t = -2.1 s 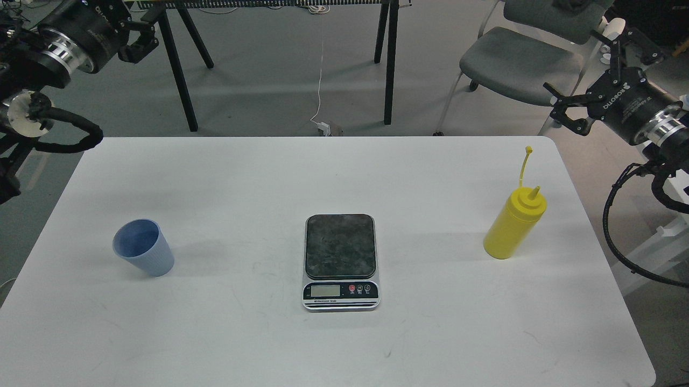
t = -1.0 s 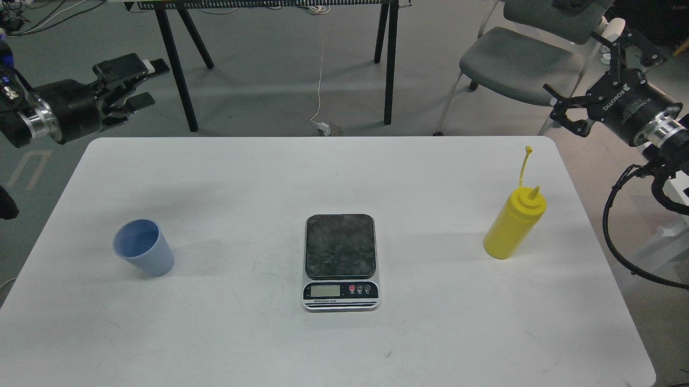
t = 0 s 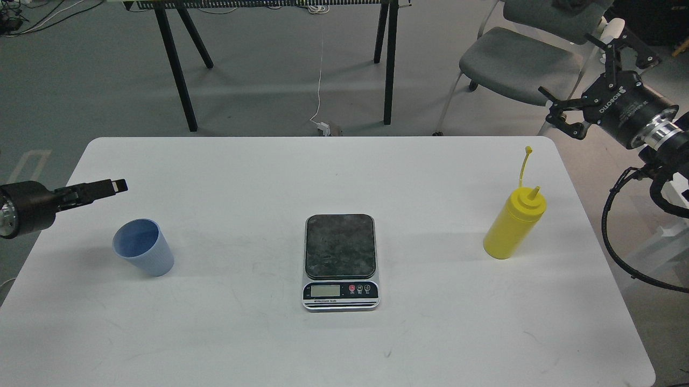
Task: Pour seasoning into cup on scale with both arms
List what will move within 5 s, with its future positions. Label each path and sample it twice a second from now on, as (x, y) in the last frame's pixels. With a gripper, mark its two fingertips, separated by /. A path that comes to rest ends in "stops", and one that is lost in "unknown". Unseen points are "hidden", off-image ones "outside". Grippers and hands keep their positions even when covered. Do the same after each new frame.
blue plastic cup: (143, 247) (143, 247) (142, 248) (139, 250) (136, 252) (152, 236) (223, 183) (312, 198) (342, 205) (340, 213) (343, 217)
robot's left gripper: (124, 189)/(93, 198) (118, 226)/(85, 234) (135, 239)/(106, 246) (123, 253)/(116, 254) (119, 251)/(117, 252) (131, 236)/(130, 236) (215, 176)/(214, 175) (306, 187)/(305, 186) (330, 196)/(329, 195) (333, 206)/(332, 205) (339, 214)/(337, 212)

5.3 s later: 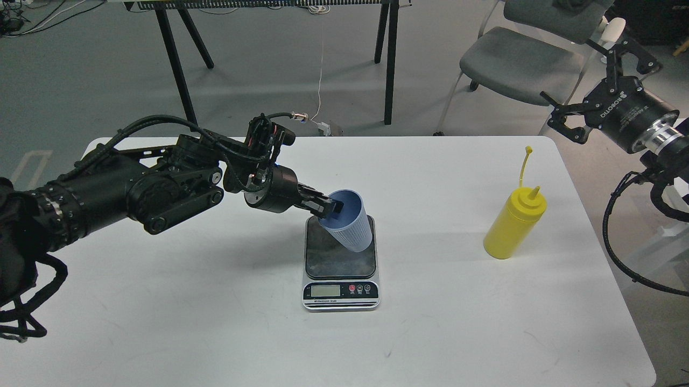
robot's left gripper: (340, 213)/(336, 210) (344, 215)/(336, 210) (337, 116)/(317, 119) outside outside/(148, 24) outside/(148, 27) stops
robot's right gripper: (589, 41)/(546, 89) (588, 45)/(545, 92) (596, 39)/(551, 86) outside/(660, 110) (647, 252)/(598, 266) (591, 238)/(547, 255) (555, 212)/(512, 229) (527, 207)/(487, 223) (527, 205)/(491, 219) (538, 206)/(498, 219) (534, 207)/(501, 219)

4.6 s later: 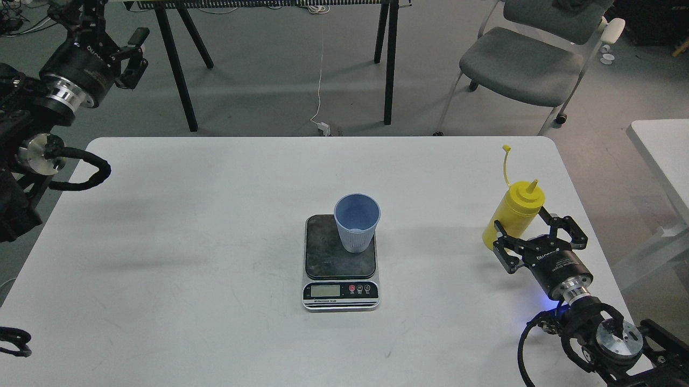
yellow squeeze bottle: (514, 215) (516, 214) (512, 201) (510, 130) (404, 80) (340, 87) (326, 119) (363, 46) (543, 55) (556, 124) (530, 178)
robot's left gripper: outside/(144, 28) outside/(145, 30) outside/(147, 31) outside/(148, 27) outside/(153, 27) outside/(159, 27) outside/(158, 27) outside/(158, 27) outside/(162, 28) outside/(161, 34) outside/(163, 35)
robot's right gripper: (538, 207)/(499, 220) (533, 207)/(502, 217) (521, 204)/(501, 211) (523, 105)/(511, 124) (388, 82)/(401, 86) (330, 103)/(345, 92) (325, 135)/(339, 123) (364, 37)/(377, 45) (554, 47)/(532, 62) (560, 141)/(539, 145) (540, 194)/(521, 196)

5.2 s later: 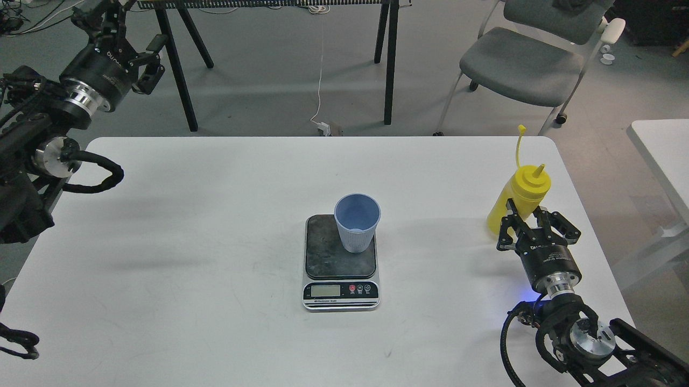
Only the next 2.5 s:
yellow squeeze bottle: (519, 201) (513, 209) stops
robot's left gripper: outside/(163, 35) outside/(159, 34) outside/(161, 34) outside/(161, 34) outside/(150, 27) outside/(150, 22)
robot's right gripper: (531, 198)/(512, 199) (528, 206)/(499, 210) (537, 214)/(491, 221) (615, 221)/(565, 239) outside outside/(554, 29)

